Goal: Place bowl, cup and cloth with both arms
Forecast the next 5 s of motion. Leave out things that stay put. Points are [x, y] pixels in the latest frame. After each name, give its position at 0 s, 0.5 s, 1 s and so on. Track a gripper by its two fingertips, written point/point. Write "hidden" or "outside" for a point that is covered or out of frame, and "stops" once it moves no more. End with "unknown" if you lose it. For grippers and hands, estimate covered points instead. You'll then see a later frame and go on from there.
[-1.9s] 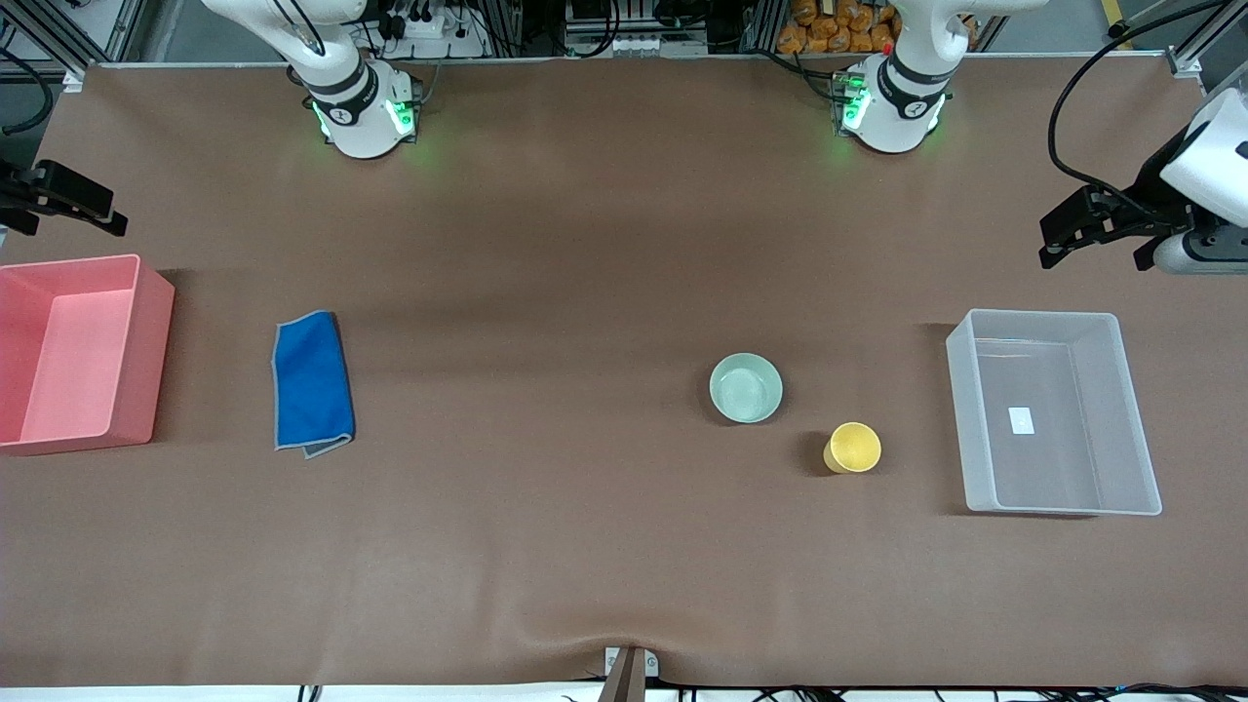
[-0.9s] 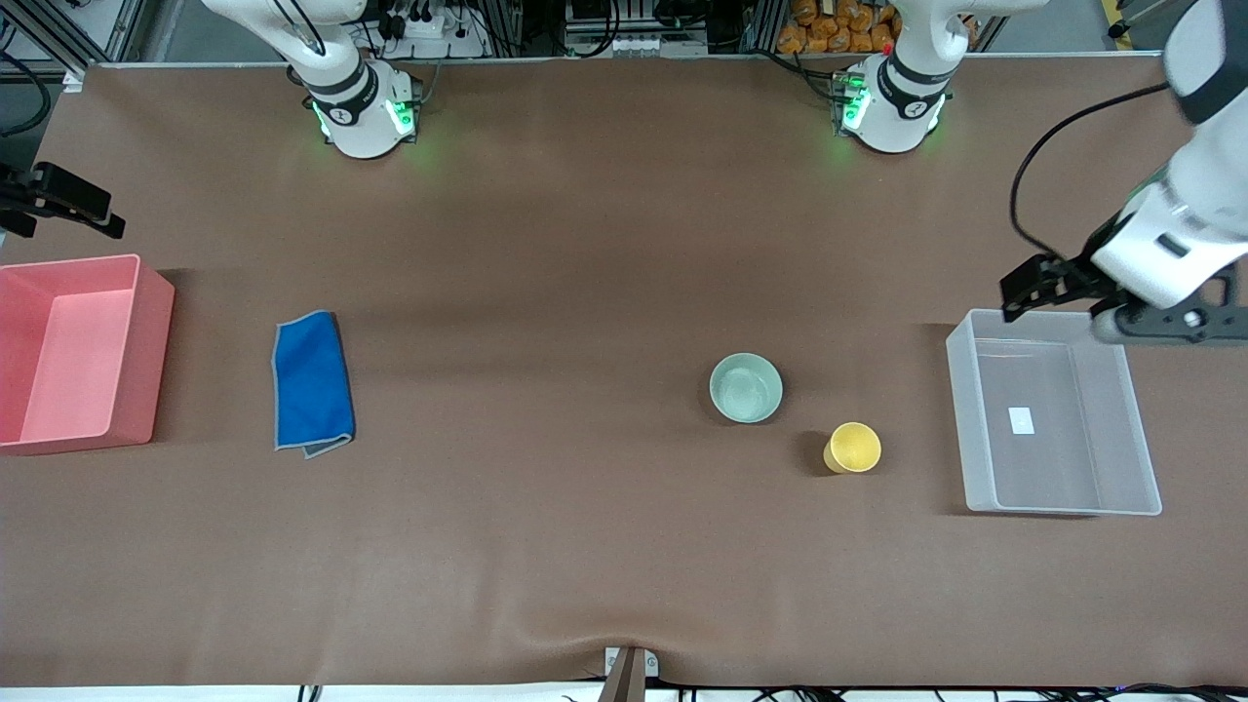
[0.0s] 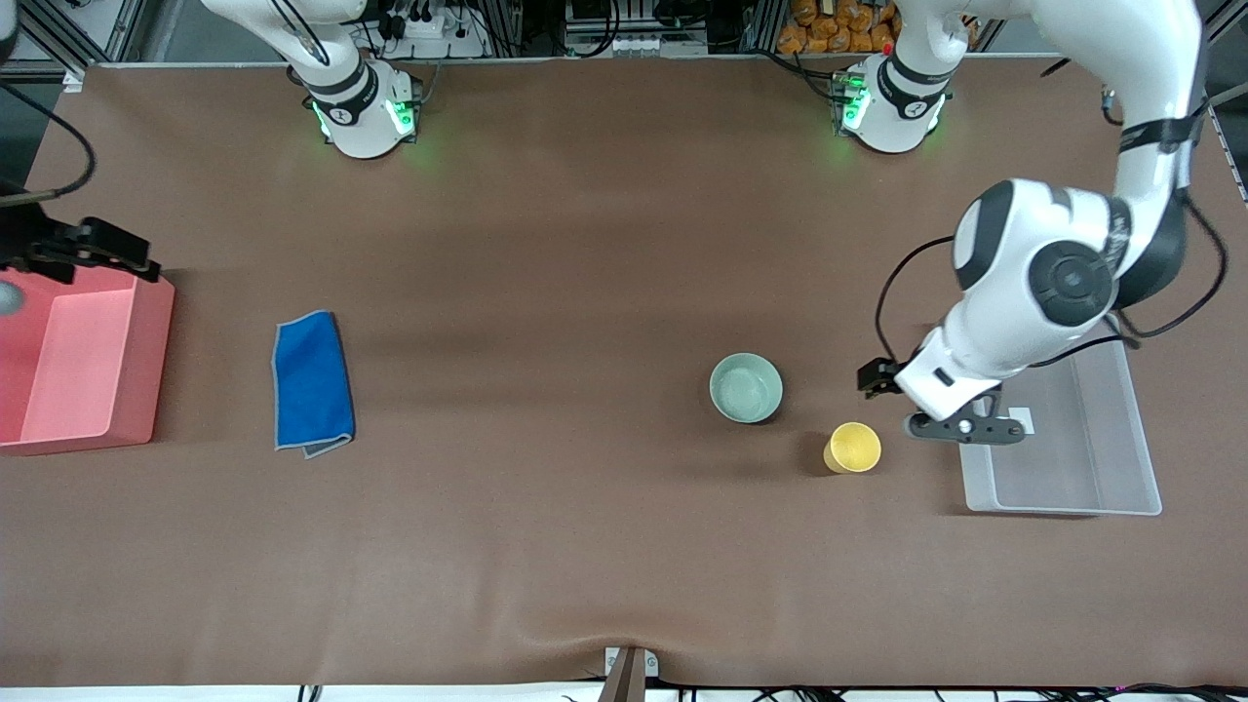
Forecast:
yellow cup: [852, 449] [852, 449] [852, 449] [852, 449] [866, 442] [885, 433] [903, 425] [1020, 392] [1095, 368] [1091, 368] [1063, 361]
robot's left gripper: [869, 394]/[933, 398] [834, 403]/[894, 407] [829, 420]/[887, 424] [861, 450]/[917, 451] [861, 456]/[897, 456] [875, 463]/[877, 463] [915, 442]/[918, 442] [1042, 400]/[1045, 401] [1131, 380]/[1134, 381] [1119, 376]/[1121, 377] [1074, 378]/[1077, 379]
robot's right gripper: [80, 277]/[158, 275] [164, 297]/[233, 290] [163, 286]/[232, 283] [186, 303]/[251, 299] [135, 312]/[205, 310] [133, 314]/[204, 309] [146, 323]/[213, 319] [201, 364]/[263, 357] [226, 379]/[280, 372] [258, 375]/[305, 365] [262, 378]/[307, 360]

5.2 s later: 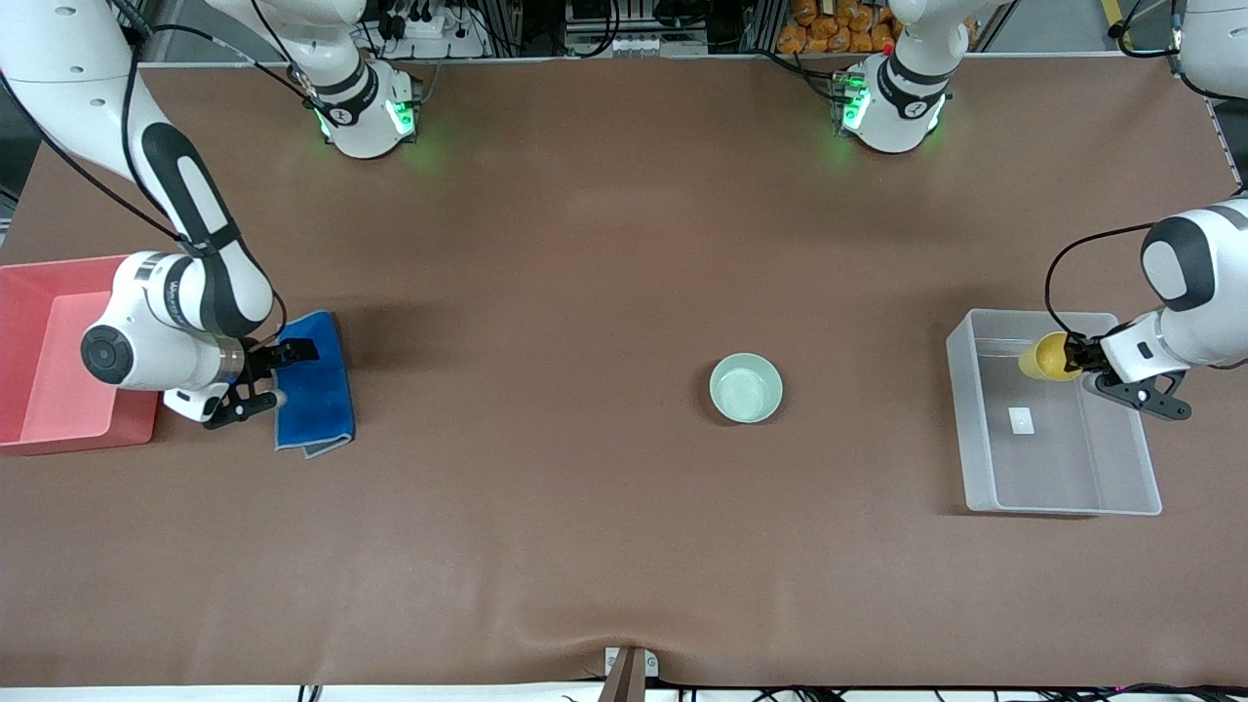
pale green bowl: [745, 388] [745, 388] [745, 388] [745, 388] [745, 388] [745, 388] [745, 388] [774, 399] [891, 419] [985, 420] [998, 426]
blue cloth: [312, 384] [312, 384] [312, 384] [314, 383] [304, 385] [278, 397] [228, 359] [136, 335] [38, 327] [19, 331] [42, 334]
robot's left gripper: [1070, 368]/[1072, 369] [1058, 361]/[1064, 363] [1060, 349]/[1107, 368] [941, 354]/[1001, 369] [800, 375]/[853, 377] [751, 379]/[791, 377] [759, 380]/[776, 379] [801, 404]/[802, 404] [921, 423]/[923, 423] [1055, 422]/[1057, 422] [1094, 424]/[1096, 424]
robot's right gripper: [270, 371]/[313, 354] [266, 368]/[309, 351] [265, 364]/[308, 348] [280, 357]/[306, 347] [293, 353]/[294, 353] [266, 362]/[267, 362] [201, 344]/[202, 344] [108, 315]/[110, 314] outside outside outside

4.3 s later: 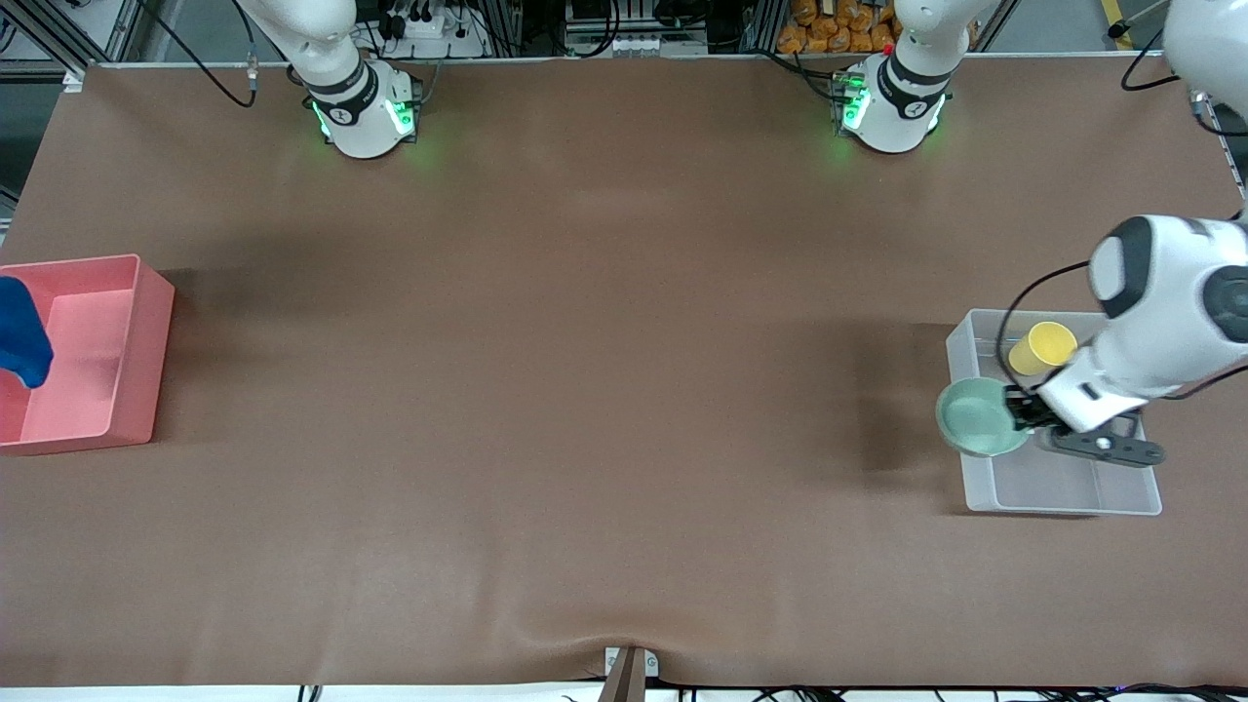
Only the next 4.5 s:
pale green bowl: [981, 417] [993, 424] [1006, 431] [1018, 437] stops
blue cloth: [12, 330] [34, 333] [57, 336] [78, 339] stops
robot's left gripper: [1018, 426]/[1020, 426] [1099, 418]/[1100, 418] [1064, 437]/[1072, 440] [1072, 442]/[1123, 462] [1059, 402]/[1132, 422] [1022, 354]/[1103, 368] [1033, 338]/[1118, 349] [1029, 314]/[1117, 319] [1039, 285]/[1126, 289] [1042, 254]/[1129, 257]
robot's right gripper: outside outside outside outside/[66, 324] [47, 338]/[118, 316] [80, 277]/[156, 265] [90, 238]/[163, 233] [50, 227]/[128, 226] stops

